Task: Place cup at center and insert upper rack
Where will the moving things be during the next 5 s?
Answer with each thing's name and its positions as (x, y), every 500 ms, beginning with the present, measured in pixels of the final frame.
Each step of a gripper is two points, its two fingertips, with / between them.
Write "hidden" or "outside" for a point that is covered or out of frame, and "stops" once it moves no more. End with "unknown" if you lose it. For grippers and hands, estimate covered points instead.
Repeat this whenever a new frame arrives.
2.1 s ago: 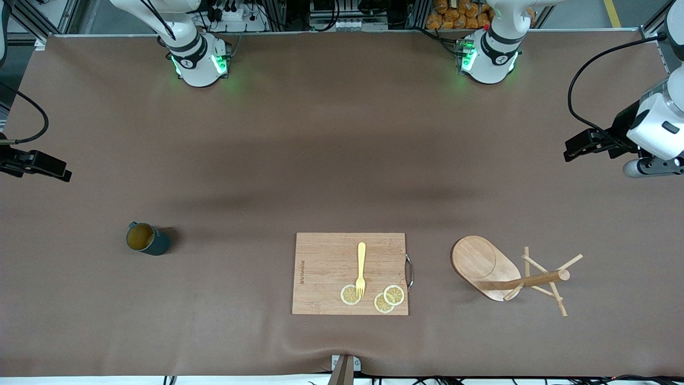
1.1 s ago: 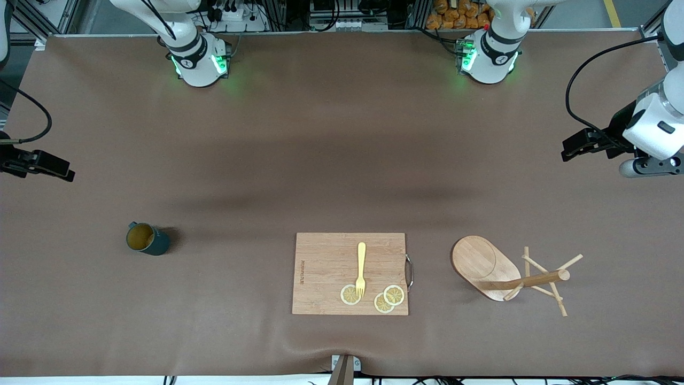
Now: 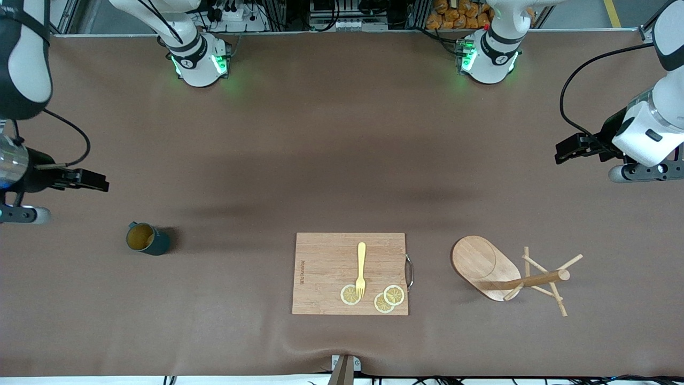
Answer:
dark teal mug: (147, 238) (147, 238) (147, 238) (147, 238) (147, 238) (147, 238) (147, 238) (150, 239) (171, 248) (198, 250) (254, 223)
robot's right gripper: (67, 186)/(106, 188) (87, 217)/(125, 218) (114, 250)/(147, 249) (129, 250)/(160, 248) (135, 239)/(165, 238) (139, 233)/(169, 231) (146, 235)/(171, 233) (155, 236)/(157, 235) (156, 246)/(157, 245) (203, 243)/(204, 243) (260, 224)/(261, 223)

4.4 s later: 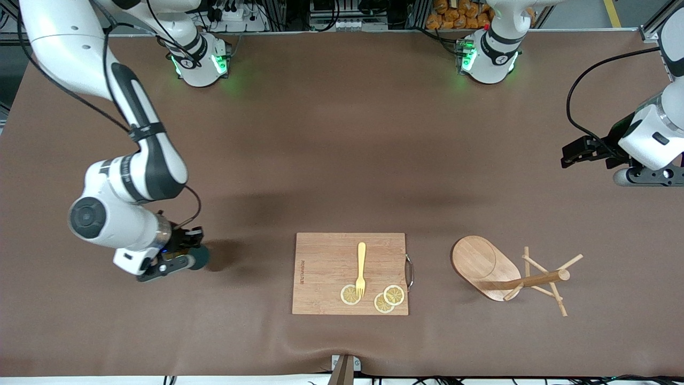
dark teal mug: (189, 255) (245, 227) (300, 200) (332, 171) (345, 150) stops
robot's right gripper: (195, 245)/(196, 245) (248, 229)/(249, 228) (308, 192)/(310, 191) (343, 157)/(344, 156) (357, 136)/(358, 135) (356, 134)/(358, 133) (353, 136)/(354, 136) (350, 138)/(356, 135) (342, 143)/(358, 135) (336, 146)/(362, 134) (272, 169)/(305, 154)

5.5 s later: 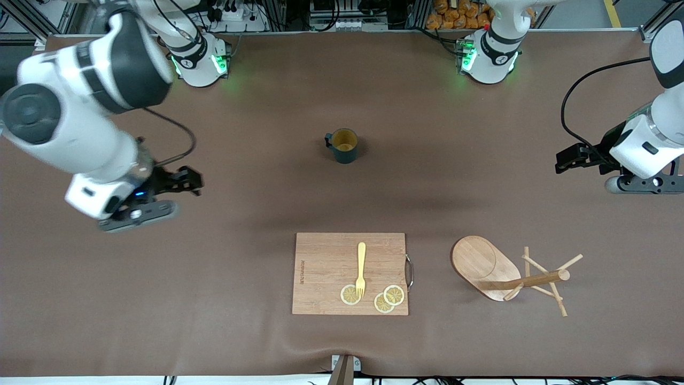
robot's left gripper: (558, 170)/(598, 171) (547, 171)/(587, 169) (516, 166)/(555, 161) (485, 160)/(521, 149) (450, 150)/(483, 133) (386, 120)/(416, 100) (338, 109)/(363, 87) (317, 118)/(338, 95) (316, 127)/(333, 106) (319, 141)/(335, 121) (317, 146)/(333, 127)
robot's right gripper: (157, 202)/(197, 192) (82, 212)/(123, 207) (43, 214)/(87, 209) (43, 206)/(90, 200) (61, 208)/(101, 205) (53, 206)/(92, 205) (58, 205)/(96, 203) (59, 205)/(97, 203) (62, 206)/(100, 203) (57, 206)/(96, 204) (52, 205)/(91, 203)

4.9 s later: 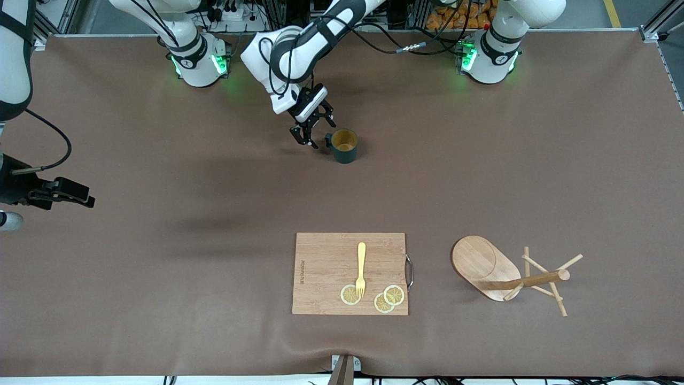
dark teal mug: (343, 147) (343, 147) (343, 146) (342, 145) (335, 145) (342, 159) (362, 177) (409, 202) (459, 222) (490, 230) (502, 231)
robot's left gripper: (317, 146)/(333, 126) (321, 149)/(336, 129) (326, 148)/(337, 135) (327, 144)/(330, 140) (317, 141)/(321, 136) (312, 146)/(317, 142) (339, 168)/(343, 163) (394, 191)/(399, 185) (455, 213)/(457, 206) (502, 223)/(502, 216) (516, 223)/(515, 217)
robot's right gripper: (52, 205)/(91, 203) (47, 205)/(88, 203) (44, 205)/(85, 203) (45, 205)/(86, 203) (45, 205)/(86, 203) (43, 205)/(85, 203) (39, 206)/(81, 204) (37, 206)/(80, 204) (32, 196)/(76, 195) stops

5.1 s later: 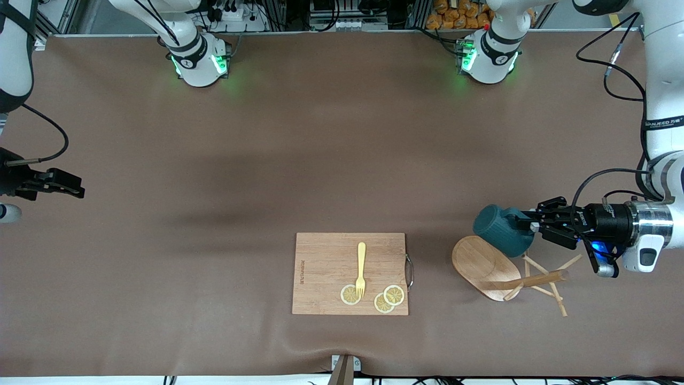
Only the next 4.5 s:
dark teal mug: (503, 231) (514, 236) (520, 242) (527, 247) (530, 252) (522, 268) (522, 268) (522, 266) stops
robot's left gripper: (517, 223)/(516, 217) (528, 228)/(526, 223) (537, 232)/(535, 227) (543, 239)/(540, 233) (546, 242)/(543, 236) (551, 248)/(542, 233) (565, 251)/(549, 227) (569, 220)/(569, 203) (560, 180)/(589, 170) (575, 156)/(617, 151)
robot's right gripper: (37, 196)/(81, 194) (37, 196)/(81, 194) (41, 197)/(85, 194) (36, 197)/(81, 195) (36, 197)/(81, 195) (37, 201)/(82, 198) (40, 191)/(84, 188) (54, 179)/(96, 178) (60, 163)/(100, 164) (59, 162)/(94, 165)

